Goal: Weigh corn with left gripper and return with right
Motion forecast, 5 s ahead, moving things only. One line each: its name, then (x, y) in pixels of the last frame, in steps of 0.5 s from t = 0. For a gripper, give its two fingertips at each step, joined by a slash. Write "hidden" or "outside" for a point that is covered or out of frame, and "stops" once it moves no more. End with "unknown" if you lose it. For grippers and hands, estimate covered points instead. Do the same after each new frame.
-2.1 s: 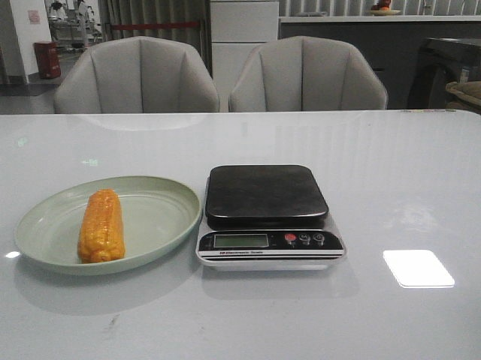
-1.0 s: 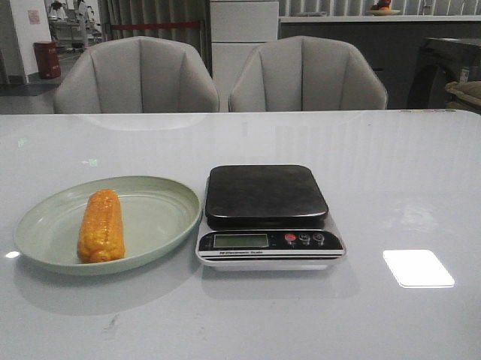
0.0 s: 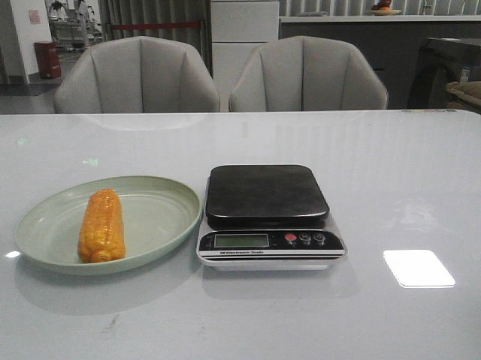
orange corn cob: (101, 227) (101, 227) (101, 227) (101, 227) (103, 227) (144, 197) (226, 158) (268, 182) stops
robot's left gripper: outside outside outside (47, 162)/(106, 154) (89, 237)/(145, 230) (141, 216)/(168, 212) (248, 171)/(273, 167) (261, 194)/(307, 188) (214, 122)/(260, 114) (67, 86)/(121, 77) outside

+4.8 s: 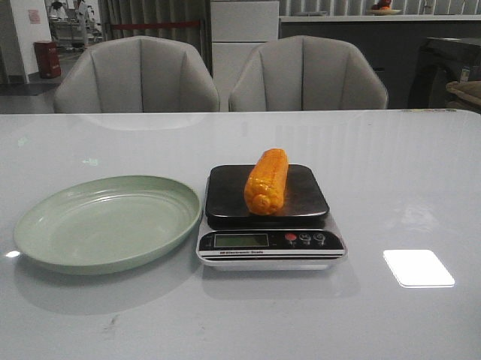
orange corn cob: (267, 182) (267, 182) (267, 182) (267, 182) (267, 182) (267, 182) (267, 182) (267, 182) (267, 182) (211, 193) (143, 206)
robot's right gripper: outside outside outside outside outside outside (410, 20)/(479, 39) (236, 61)/(291, 80) (244, 166)/(293, 173) (232, 191)/(272, 197) (103, 185)/(148, 193)

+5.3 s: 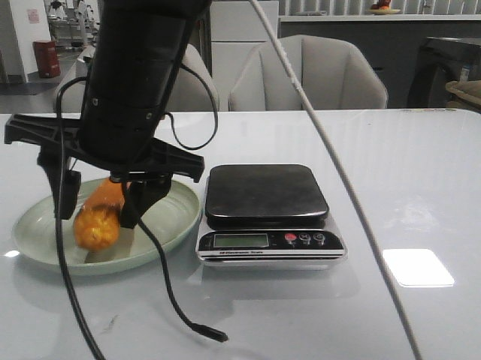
orange corn cob: (102, 214) (98, 220) (94, 226) stops
robot's right gripper: (69, 220)/(122, 228) (104, 183)/(161, 188) (256, 93)/(308, 95) (421, 32)/outside outside outside outside outside outside outside outside

